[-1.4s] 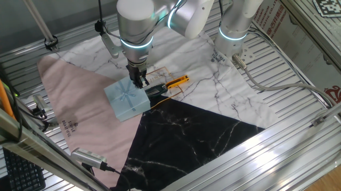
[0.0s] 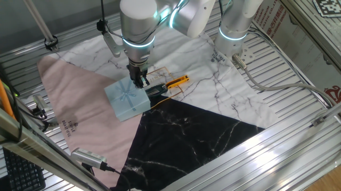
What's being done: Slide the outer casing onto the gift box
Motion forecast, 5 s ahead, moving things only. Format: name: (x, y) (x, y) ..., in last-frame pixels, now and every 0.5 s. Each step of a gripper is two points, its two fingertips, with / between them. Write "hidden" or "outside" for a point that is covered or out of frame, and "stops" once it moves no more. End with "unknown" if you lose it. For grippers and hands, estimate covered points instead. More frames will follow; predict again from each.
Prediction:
gripper: (138, 87)/(138, 87) (138, 87)/(138, 87) (139, 86)/(139, 86) (138, 86)/(138, 86) (139, 88)/(139, 88) (139, 89)/(139, 89) (138, 90)/(138, 90) (136, 90)/(136, 90) (127, 87)/(127, 87) (116, 84)/(116, 84) (116, 85)/(116, 85)

